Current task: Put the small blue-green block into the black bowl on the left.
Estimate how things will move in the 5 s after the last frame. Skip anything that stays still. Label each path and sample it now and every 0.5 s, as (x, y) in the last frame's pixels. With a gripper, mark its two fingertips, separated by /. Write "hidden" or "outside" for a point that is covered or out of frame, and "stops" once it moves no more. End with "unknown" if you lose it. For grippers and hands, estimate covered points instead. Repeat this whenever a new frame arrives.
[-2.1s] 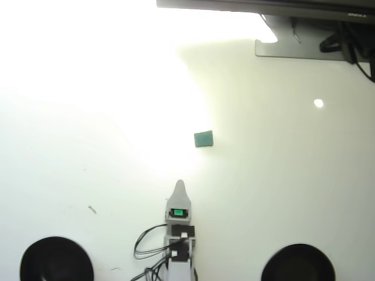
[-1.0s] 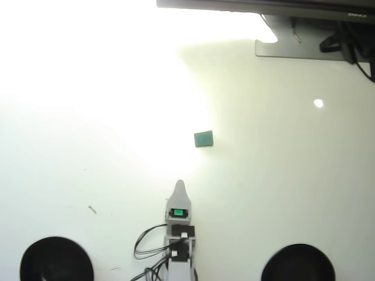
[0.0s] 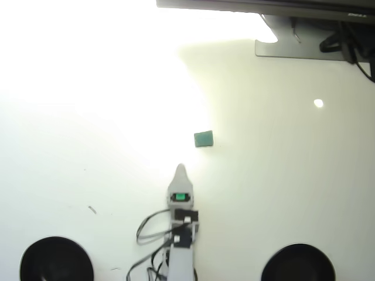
gripper: (181, 164)/(179, 183) (196, 140)/(191, 162) (201, 132)/(197, 155) (206, 133)/(201, 155) (205, 139)/(201, 155) (205, 141)/(203, 148) (187, 136)/(187, 143) (123, 164)/(126, 170) (81, 215)/(88, 219) (68, 267)/(76, 267) (56, 280)/(64, 279)

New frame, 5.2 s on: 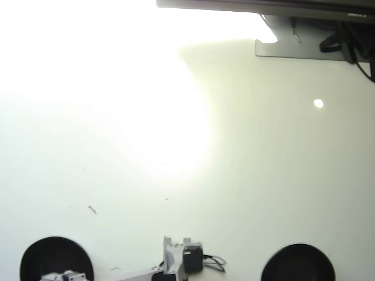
gripper: (56, 280)/(63, 278) (44, 279)/(63, 276) (61, 234)/(80, 238) (110, 185)/(124, 200) (155, 172)/(160, 188) (180, 179)/(179, 195) (176, 177)/(176, 194) (173, 179)/(172, 196) stops

